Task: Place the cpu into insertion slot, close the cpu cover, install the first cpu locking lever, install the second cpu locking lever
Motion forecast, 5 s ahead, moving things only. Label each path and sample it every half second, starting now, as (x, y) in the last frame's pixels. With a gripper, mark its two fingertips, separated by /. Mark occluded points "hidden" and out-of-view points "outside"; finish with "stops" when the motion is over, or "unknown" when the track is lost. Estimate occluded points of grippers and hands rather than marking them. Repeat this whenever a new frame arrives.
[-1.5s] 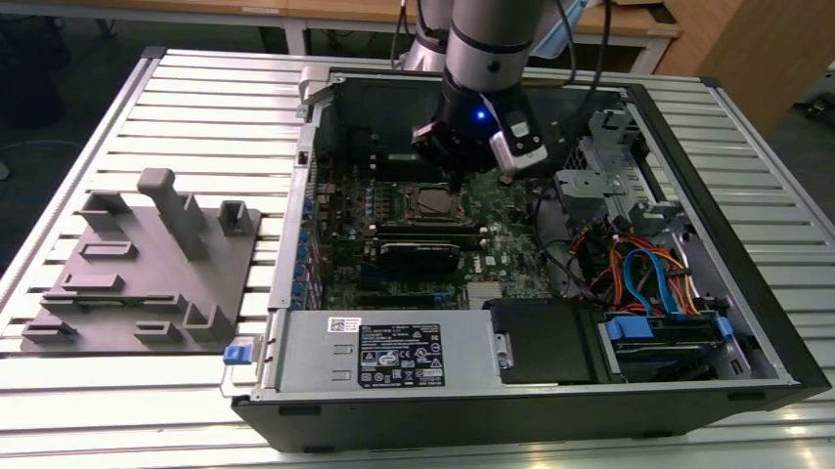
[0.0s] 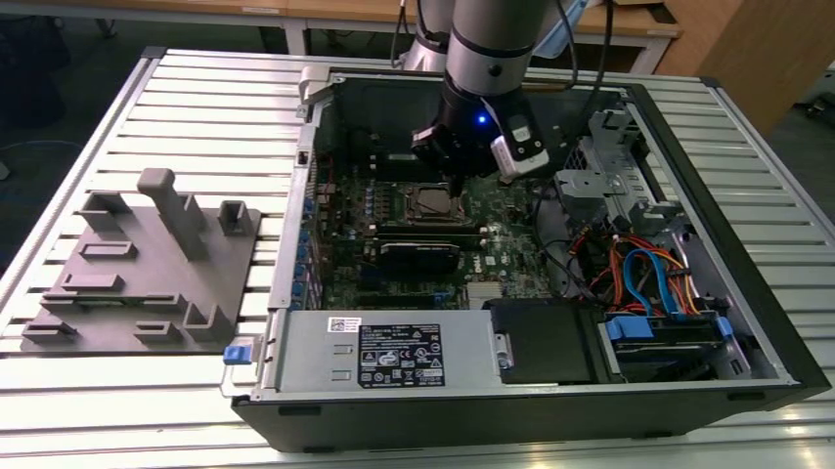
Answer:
gripper: (456, 197)/(456, 197) (456, 198)/(456, 198) (457, 201)/(457, 201) (457, 202)/(457, 202) (453, 202)/(453, 202) (452, 206)/(452, 206) (447, 209)/(447, 209) (444, 210)/(444, 210) (441, 211)/(441, 211) (435, 212)/(435, 212) (432, 213)/(432, 213)

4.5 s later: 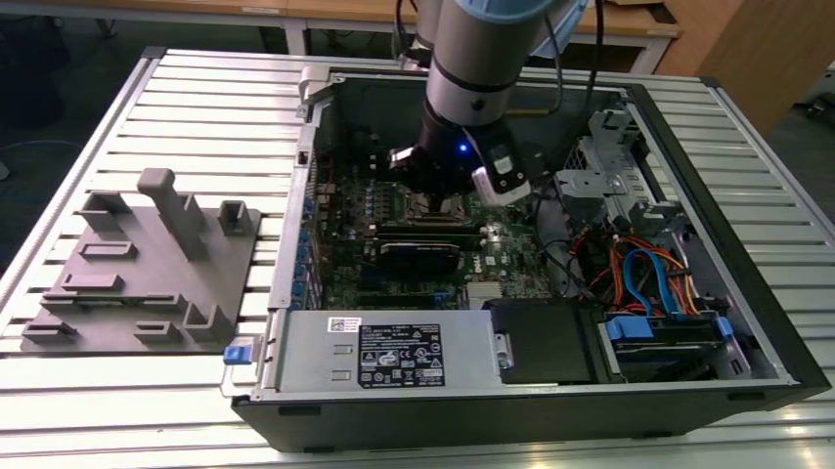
gripper: (435, 212)/(435, 212) (432, 213)/(432, 213) (427, 214)/(427, 214) (422, 216)/(422, 216) (420, 218)/(420, 218) (419, 220)/(419, 220) (418, 222)/(418, 222) (416, 224)/(416, 224) stops

